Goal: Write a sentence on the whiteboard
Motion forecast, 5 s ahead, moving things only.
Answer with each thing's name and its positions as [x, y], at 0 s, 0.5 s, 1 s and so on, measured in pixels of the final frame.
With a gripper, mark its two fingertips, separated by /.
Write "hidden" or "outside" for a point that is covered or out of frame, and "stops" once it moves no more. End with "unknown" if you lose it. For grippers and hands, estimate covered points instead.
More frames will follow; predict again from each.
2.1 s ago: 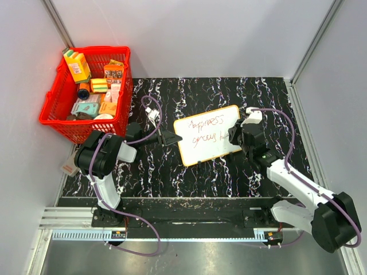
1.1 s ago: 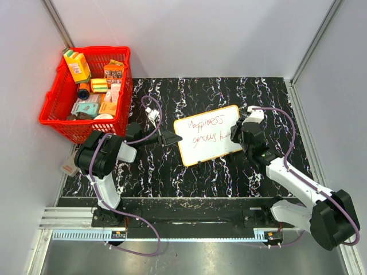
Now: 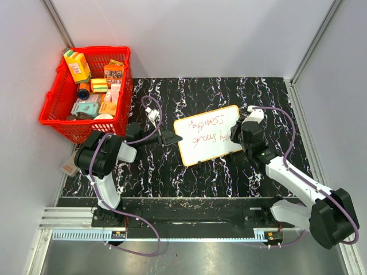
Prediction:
robot's right gripper: [233, 128]/[235, 128] [235, 126]/[238, 126] [234, 124]/[237, 124] [234, 122]/[237, 123] [234, 124]/[237, 124] [234, 128]/[237, 128] [235, 125]/[237, 126] [236, 121]/[239, 121] stops

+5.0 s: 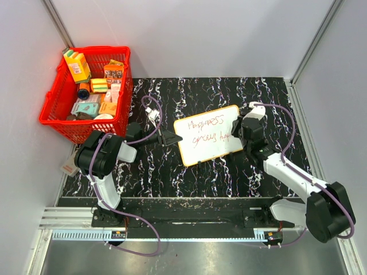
red and white marker: [239, 128] [245, 126] [242, 128] [242, 127] [242, 127] [242, 126] [241, 129] [244, 129] [250, 130] [253, 138] [248, 152]
robot's right gripper: [235, 121]/[237, 122] [242, 118]/[245, 119] [238, 121]/[240, 122] [238, 121]/[240, 122] [239, 120]/[241, 121] [238, 118]/[241, 118] [238, 123]/[240, 124] [243, 121]/[245, 122] [249, 118]/[251, 119] [248, 131]/[250, 131] [245, 139]/[247, 140]

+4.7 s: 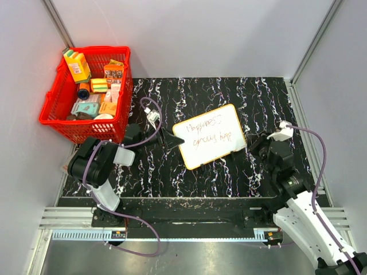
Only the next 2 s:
red and white marker: [253, 144] [244, 159] [232, 167] [223, 165] [221, 164]
robot's left gripper: [180, 135]/[184, 140] [172, 134]/[180, 140] [147, 128]/[161, 129] [140, 131]/[155, 130] [140, 138]/[156, 136]
robot's right gripper: [248, 135]/[250, 136] [241, 146]/[243, 147] [235, 165]/[239, 168] [230, 160]/[242, 171] [238, 141]/[255, 148]

